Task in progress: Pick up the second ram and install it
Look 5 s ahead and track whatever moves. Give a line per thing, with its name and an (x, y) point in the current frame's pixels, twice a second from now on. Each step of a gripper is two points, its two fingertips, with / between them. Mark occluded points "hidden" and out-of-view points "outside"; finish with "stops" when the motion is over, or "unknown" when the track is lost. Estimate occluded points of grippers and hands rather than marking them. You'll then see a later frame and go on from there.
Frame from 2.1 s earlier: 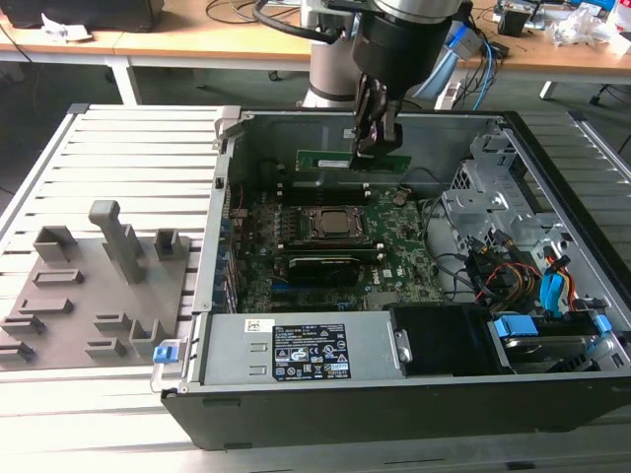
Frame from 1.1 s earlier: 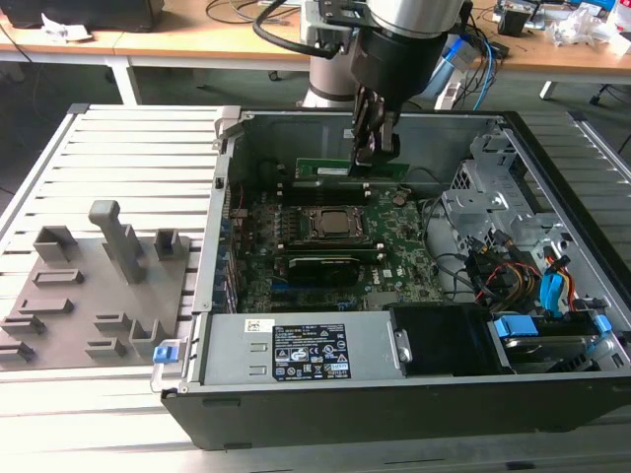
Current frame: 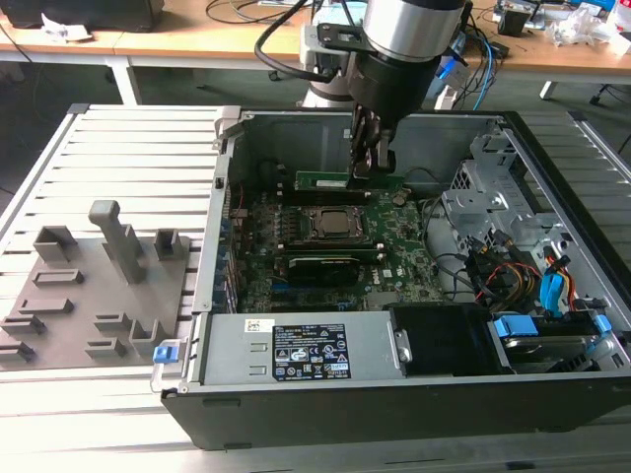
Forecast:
green RAM stick: (349, 182) (348, 188) (348, 193) (347, 198) (346, 202) (346, 207) (345, 212) (345, 217) (344, 221) (343, 225) (341, 228)
gripper: (353, 183)/(353, 186) (352, 189)/(353, 192) (351, 195)/(352, 198) (351, 200)/(351, 203) (350, 205)/(350, 207) (349, 209)/(350, 211) (348, 215)/(349, 218) (348, 220)/(348, 222) (347, 225)/(347, 227) (346, 229)/(347, 231) (346, 232)/(346, 234)

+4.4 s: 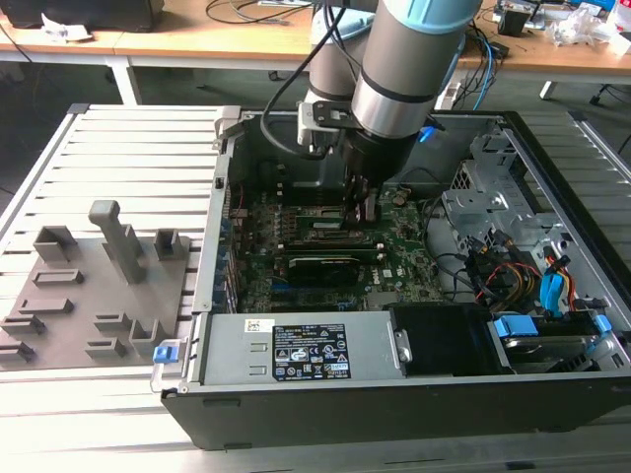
green RAM stick: (343, 225) (341, 228) (339, 231) (337, 234) (336, 236) (335, 238) (334, 240) stops
gripper: (346, 228)/(347, 230) (346, 231)/(346, 234) (345, 234)/(346, 236) (340, 237)/(340, 240) (337, 243)/(337, 245) (336, 244)/(336, 246) stops

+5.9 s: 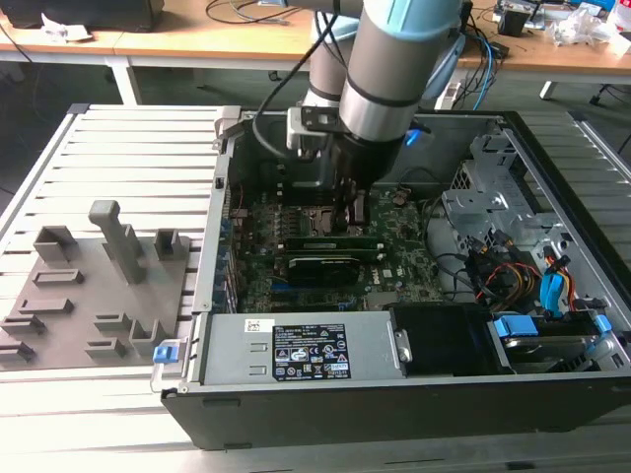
gripper: (337, 226)/(337, 233) (338, 219)/(338, 220) (339, 219)/(339, 219) (364, 224)/(364, 224) (369, 230)/(370, 231) (369, 237)/(369, 237) (345, 236)/(345, 236) (315, 238)/(315, 238) (299, 241)/(299, 242) (301, 240)/(301, 240) (322, 240)/(322, 240)

